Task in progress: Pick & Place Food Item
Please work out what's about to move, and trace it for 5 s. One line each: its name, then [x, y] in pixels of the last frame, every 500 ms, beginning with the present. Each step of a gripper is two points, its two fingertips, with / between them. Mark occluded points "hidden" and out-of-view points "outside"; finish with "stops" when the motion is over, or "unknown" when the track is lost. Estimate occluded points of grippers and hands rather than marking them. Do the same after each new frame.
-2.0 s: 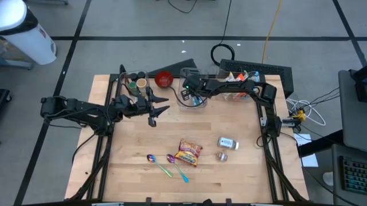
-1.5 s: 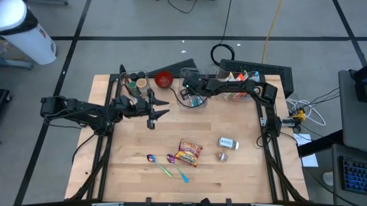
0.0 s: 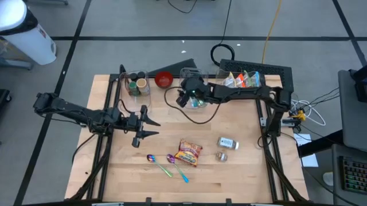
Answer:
red and yellow snack bag: [189, 153] [189, 153] [189, 153] [189, 153] [189, 153] [189, 153] [188, 155] [185, 153] [180, 143] [178, 137] [176, 137]
robot's left gripper: [161, 126]/[159, 133] [161, 128]/[159, 136] [161, 129]/[159, 136] [163, 139]/[162, 145] [172, 143]/[172, 148] [177, 153]/[178, 158] [179, 152]/[179, 154] [181, 154]/[181, 154] [177, 138]/[177, 138] [174, 132]/[174, 132] [174, 134]/[174, 134]
robot's right gripper: [178, 91]/[182, 86] [190, 125]/[192, 115] [187, 148]/[187, 137] [182, 147]/[182, 137] [186, 146]/[185, 136] [186, 146]/[185, 136] [186, 145]/[185, 136] [186, 147]/[185, 137] [182, 144]/[183, 134] [184, 140]/[185, 130] [184, 139]/[185, 128]

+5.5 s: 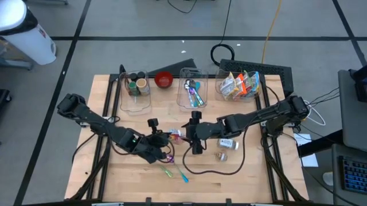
red and yellow snack bag: [175, 136] [178, 137] [179, 138] [178, 138] [177, 138] [182, 127] [195, 103] [214, 83] [228, 73] [227, 75] [224, 80]
robot's left gripper: [172, 132]/[172, 132] [174, 134]/[174, 134] [175, 134]/[175, 134] [176, 132]/[176, 133] [177, 128]/[177, 130] [169, 122]/[171, 131] [152, 117]/[154, 127] [151, 122]/[154, 131] [160, 131]/[161, 141] stops
robot's right gripper: [183, 138]/[183, 128] [180, 141]/[180, 130] [180, 141]/[180, 132] [181, 137]/[181, 136] [181, 136]/[181, 136] [185, 131]/[185, 131] [195, 108]/[195, 108] [218, 78]/[218, 78] [231, 72]/[231, 72] [231, 74]/[231, 74] [224, 78]/[224, 78]

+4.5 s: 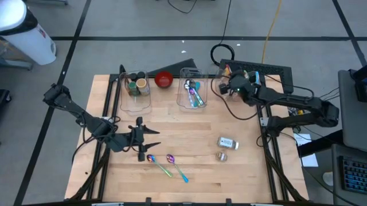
red and yellow snack bag: [227, 75] [224, 80] [223, 82] stops
robot's left gripper: [160, 133]/[161, 143] [161, 133]/[161, 143] [160, 133]/[161, 143] [160, 133]/[161, 142] [161, 133]/[161, 142] [161, 133]/[161, 142] [159, 133]/[160, 142] [159, 133]/[160, 142] [164, 144]/[164, 153] [159, 165]/[157, 175] [152, 173]/[150, 183]
robot's right gripper: [231, 74]/[231, 74] [224, 78]/[224, 78] [222, 81]/[222, 81] [225, 84]/[225, 84] [224, 83]/[227, 82] [223, 79]/[228, 77] [209, 109]/[210, 103] [187, 138]/[187, 131] [179, 166]/[179, 158] [173, 186]/[173, 178] [174, 179]/[176, 172]

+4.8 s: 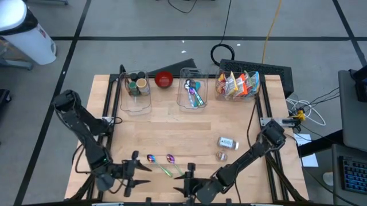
robot's left gripper: [153, 171]/[152, 181] [153, 175]/[152, 185] [153, 176]/[152, 186] [158, 170]/[157, 180] [162, 164]/[162, 174] [159, 165]/[157, 176] [158, 167]/[156, 178] [157, 171]/[153, 181] stops
robot's right gripper: [174, 187]/[174, 179] [174, 174]/[176, 167] [177, 169]/[180, 163] [177, 168]/[179, 162] [181, 158]/[183, 153] [177, 158]/[178, 152] [175, 158]/[177, 152] [169, 157]/[169, 151] [167, 157]/[168, 151] [169, 157]/[170, 152] [170, 155]/[170, 155]

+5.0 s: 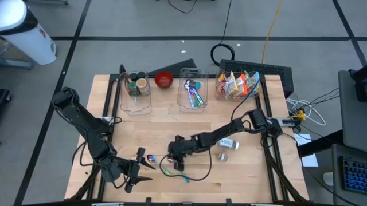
iridescent spoon with blue handle: [178, 168] [178, 163] [180, 149] [186, 124] [192, 97] [194, 92] stops
robot's left gripper: [156, 170]/[153, 180] [156, 170]/[153, 180] [156, 169]/[152, 179] [155, 163]/[153, 174] [158, 154]/[157, 164] [162, 147]/[162, 156] [162, 147]/[162, 157] [163, 147]/[162, 157] [162, 146]/[162, 156] [164, 138]/[165, 147] [169, 127]/[170, 136]
robot's right gripper: [170, 155]/[170, 155] [169, 151]/[169, 151] [168, 141]/[168, 141] [179, 111]/[179, 111] [191, 76]/[191, 76] [192, 79]/[192, 79] [193, 84]/[193, 84] [194, 85]/[194, 85] [192, 84]/[194, 82] [188, 93]/[189, 88] [195, 137]/[195, 131]

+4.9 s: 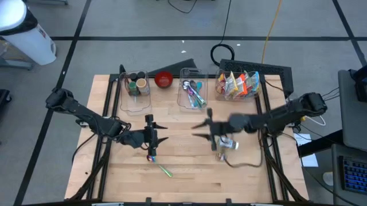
small brown spice jar: [221, 156] [221, 156] [221, 156] [221, 156] [221, 156] [221, 156] hidden [221, 156] [221, 156] [220, 156] [212, 157]
robot's left gripper: [168, 129]/[168, 138] [173, 131]/[173, 140] [173, 138]/[172, 147] [172, 142]/[170, 151] [155, 150]/[156, 158] [154, 157]/[154, 165] [156, 155]/[156, 163] [159, 149]/[159, 157] [161, 145]/[160, 153] [161, 145]/[161, 153] [167, 142]/[167, 151]
robot's right gripper: [191, 132]/[191, 127] [195, 150]/[194, 145] [189, 161]/[188, 157] [186, 164]/[183, 158] [184, 159]/[180, 149] [186, 157]/[182, 147] [205, 159]/[203, 149] [215, 160]/[215, 151] [219, 161]/[221, 153] [218, 160]/[220, 152] [215, 160]/[216, 153]

